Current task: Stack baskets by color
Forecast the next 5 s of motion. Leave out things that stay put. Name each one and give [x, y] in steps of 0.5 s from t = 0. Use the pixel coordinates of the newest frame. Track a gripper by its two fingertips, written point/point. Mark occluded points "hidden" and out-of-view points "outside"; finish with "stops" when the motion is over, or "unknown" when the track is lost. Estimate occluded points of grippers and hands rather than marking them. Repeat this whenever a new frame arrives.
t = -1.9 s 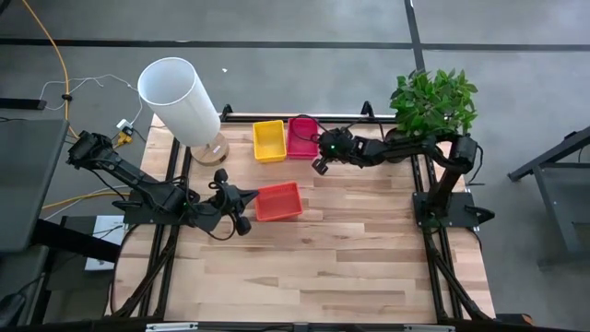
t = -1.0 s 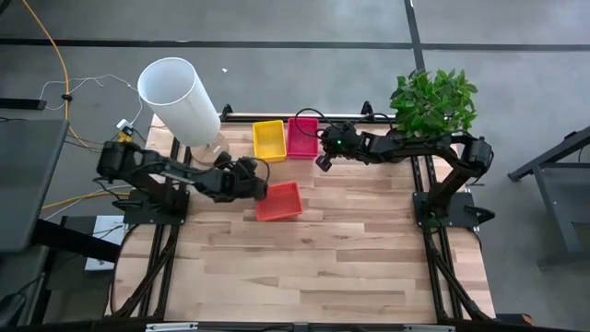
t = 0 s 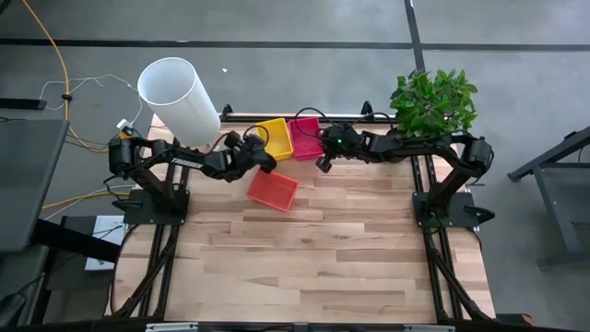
orange basket: [272, 190] [272, 190] [273, 189] [274, 189] [274, 189] [274, 189] [274, 189] [274, 189] [273, 190] [276, 186] [297, 182]
robot's left gripper: [259, 142]/[259, 142] [267, 140]/[267, 140] [269, 174]/[269, 174] [264, 192]/[264, 192] [262, 196]/[262, 196] stops
robot's right gripper: [319, 145]/[319, 145] [333, 150]/[333, 150] [324, 154]/[324, 154] [315, 160]/[315, 160] [328, 156]/[328, 156] [318, 153]/[318, 153] [319, 157]/[319, 157] [300, 203]/[300, 198] [296, 205]/[289, 195] [296, 201]/[292, 197] [298, 214]/[298, 214]

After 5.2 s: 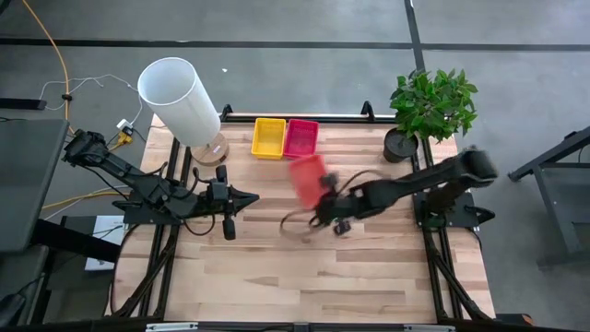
orange basket: [310, 182] [322, 161] [334, 141] [338, 142] stops
robot's left gripper: [259, 197]/[259, 197] [259, 197]/[259, 197] [259, 196]/[259, 196] [259, 196]/[259, 196] [259, 196]/[259, 196] [259, 196]/[259, 196] [260, 194]/[260, 194] [243, 189]/[243, 189] [240, 175]/[240, 175] [230, 184]/[230, 184] [233, 189]/[233, 189]
robot's right gripper: [318, 204]/[318, 204] [337, 164]/[337, 164] [334, 162]/[334, 162] [338, 163]/[338, 161] [344, 160]/[345, 147] [355, 192]/[355, 186] [352, 187]/[352, 187] stops

